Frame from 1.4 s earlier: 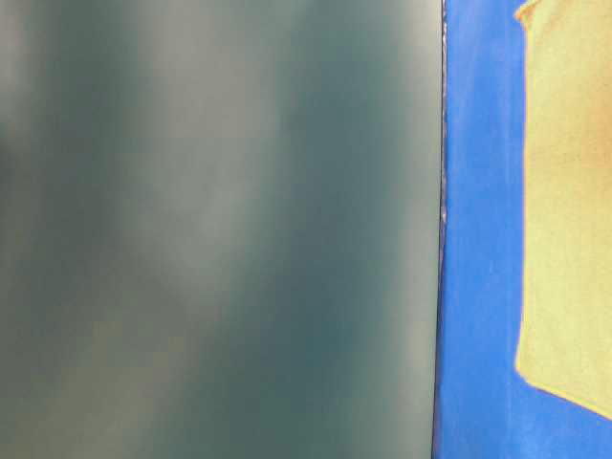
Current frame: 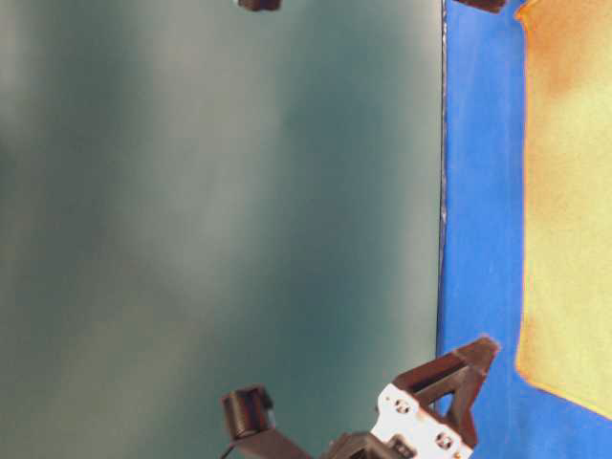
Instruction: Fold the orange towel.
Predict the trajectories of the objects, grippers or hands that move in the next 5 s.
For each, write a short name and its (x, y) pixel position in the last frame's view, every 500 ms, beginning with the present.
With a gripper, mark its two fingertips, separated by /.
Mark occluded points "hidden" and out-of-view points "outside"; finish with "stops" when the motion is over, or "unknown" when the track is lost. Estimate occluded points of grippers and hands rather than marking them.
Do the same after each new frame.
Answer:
orange towel: (570, 199) (568, 199) (566, 199) (563, 199) (567, 192) (591, 132) hidden hidden hidden hidden hidden
robot's left gripper: (468, 364)/(486, 337) (518, 361)/(534, 342) (525, 353)/(528, 350) (495, 353)/(497, 350) (511, 354)/(514, 352) outside outside outside outside (560, 370)/(610, 386) (594, 386)/outside
robot's right gripper: (499, 15)/outside (530, 26)/(511, 10) (530, 24)/(521, 17) (485, 24)/(478, 17) (494, 3)/outside outside outside outside outside outside outside

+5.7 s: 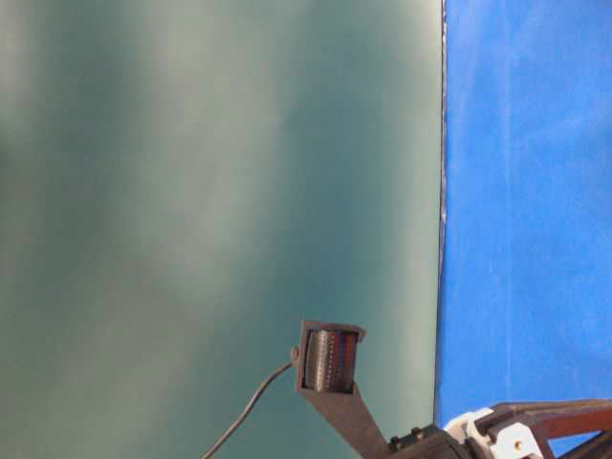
orange towel: hidden (603, 330) (546, 233) (514, 216) (494, 154) (494, 118) (501, 94) (537, 36) (545, 99) (550, 138) (550, 147)
robot's left gripper: outside outside (439, 387)/(441, 390) (393, 375)/(394, 378) (396, 234)/(399, 237) (392, 80)/(398, 80) outside outside outside outside outside
robot's right gripper: outside outside outside outside (330, 52)/(329, 45) (320, 158)/(317, 148) (316, 133)/(313, 124) (326, 65)/(323, 57) (385, 171)/(379, 162) (399, 200)/(392, 191) (410, 214)/(386, 190)

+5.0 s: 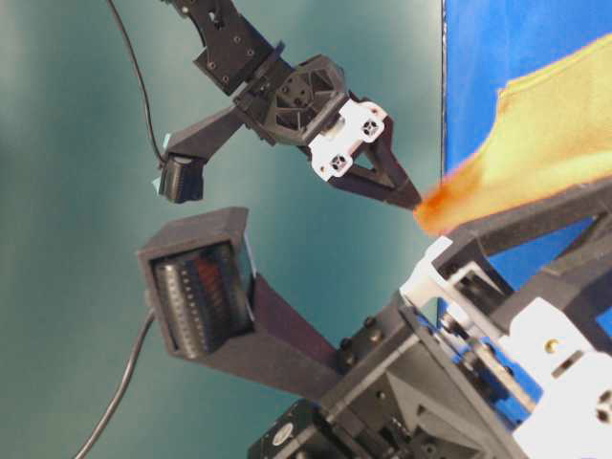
orange towel: (550, 148) (554, 169) (555, 172) (555, 172) (555, 172) (555, 172) (555, 172) (557, 172) (552, 172) (535, 170) (519, 168)
robot's left gripper: outside (532, 318)/(603, 376) (381, 399)/(405, 452) outside outside (368, 325)/(379, 316) (443, 282)/(465, 253) (482, 269)/(506, 240) (494, 256)/(496, 253) (467, 257)/(469, 254) (441, 256)/(443, 252)
robot's right gripper: (412, 216)/(386, 190) (384, 183)/(362, 161) (274, 43)/(277, 45) outside outside (387, 63)/(379, 47) (478, 107)/(460, 80) (518, 113)/(498, 83) (524, 106)/(517, 94) (485, 102)/(480, 90) (455, 102)/(451, 90)

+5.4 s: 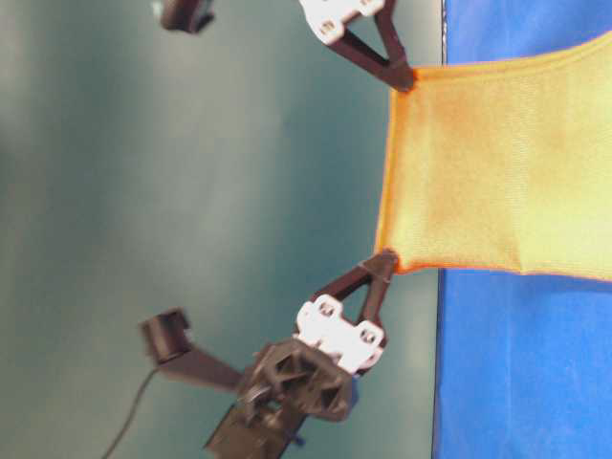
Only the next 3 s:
orange towel: (507, 166) (556, 152) (587, 147) stops
robot's left gripper: (381, 252)/(383, 250) (470, 268)/(474, 268) outside outside (505, 317)/(549, 342) outside outside
robot's right gripper: (401, 89)/(400, 79) (473, 19)/(468, 21) outside outside outside/(511, 22) outside outside

